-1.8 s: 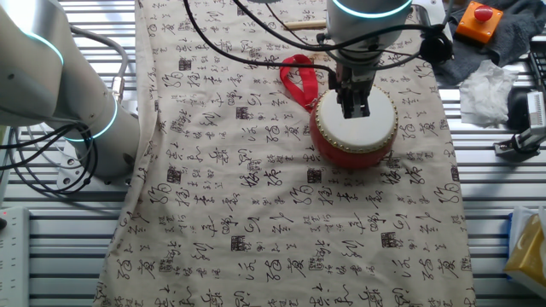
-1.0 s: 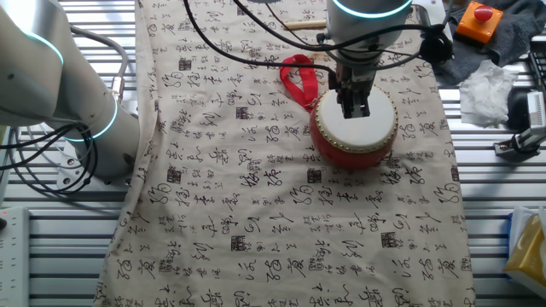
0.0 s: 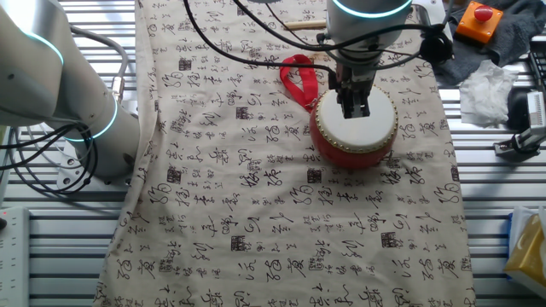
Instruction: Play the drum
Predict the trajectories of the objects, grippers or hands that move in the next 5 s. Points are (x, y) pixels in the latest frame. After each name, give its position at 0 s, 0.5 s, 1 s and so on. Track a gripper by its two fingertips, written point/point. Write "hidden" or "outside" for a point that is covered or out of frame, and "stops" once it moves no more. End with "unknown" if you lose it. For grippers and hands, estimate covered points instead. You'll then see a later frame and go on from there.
gripper: (347, 111)/(347, 111) (347, 111)/(347, 111) (347, 110)/(347, 110) (347, 108)/(347, 108) (349, 88)/(349, 88) stops

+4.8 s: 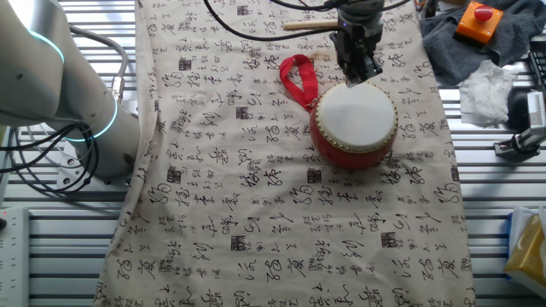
gripper: (350, 84)/(350, 84) (350, 84)/(350, 84) (355, 66)/(355, 66) (349, 36)/(349, 36) (338, 20)/(338, 20) (335, 16)/(335, 16) stops

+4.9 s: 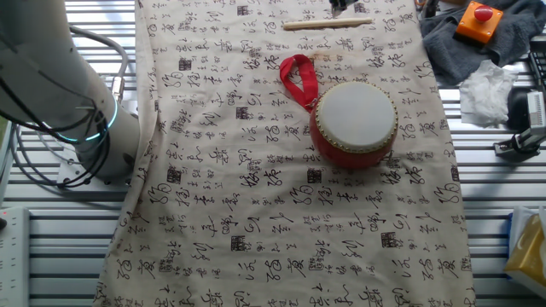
gripper: (334, 17)/(334, 17) (324, 15)/(324, 15) (312, 13)/(312, 13) (308, 12)/(309, 17) (311, 7)/(317, 26) (317, 13)/(322, 31) (319, 18)/(324, 35) (320, 23)/(322, 34) stops

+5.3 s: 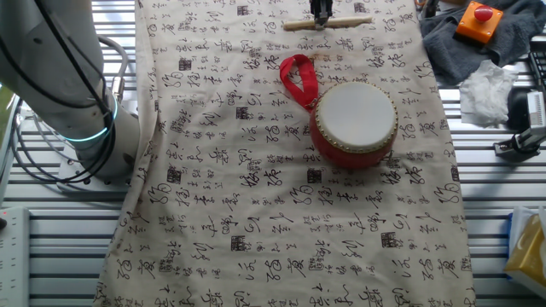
wooden drumstick: (327, 22) (327, 17) (317, 15) (311, 13) (311, 13) (311, 14) (311, 14) (310, 14) (310, 15) (308, 22) (303, 40)
gripper: (318, 25)/(319, 29) (318, 21)/(319, 25) (305, 21)/(307, 25) (302, 17)/(303, 21) (301, 16)/(303, 20) (302, 16)/(303, 20) (302, 16)/(302, 20) (301, 16)/(302, 21) (302, 17)/(303, 21) (299, 23)/(299, 28) (294, 44)/(295, 49)

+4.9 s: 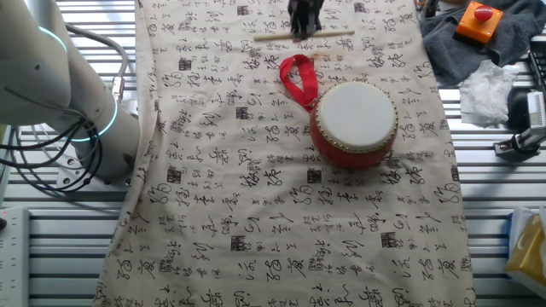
wooden drumstick: (303, 35) (303, 57) (306, 69) (307, 71) (306, 70) (306, 70) (307, 70) (308, 70) (309, 71) (309, 77) (307, 93)
gripper: (294, 39)/(295, 44) (295, 59)/(296, 64) (298, 69)/(299, 74) (300, 72)/(301, 77) (298, 70)/(300, 75) (298, 69)/(299, 74) (298, 69)/(299, 74) (299, 69)/(300, 74) (299, 69)/(299, 74) (299, 75)/(299, 80) (297, 91)/(298, 96)

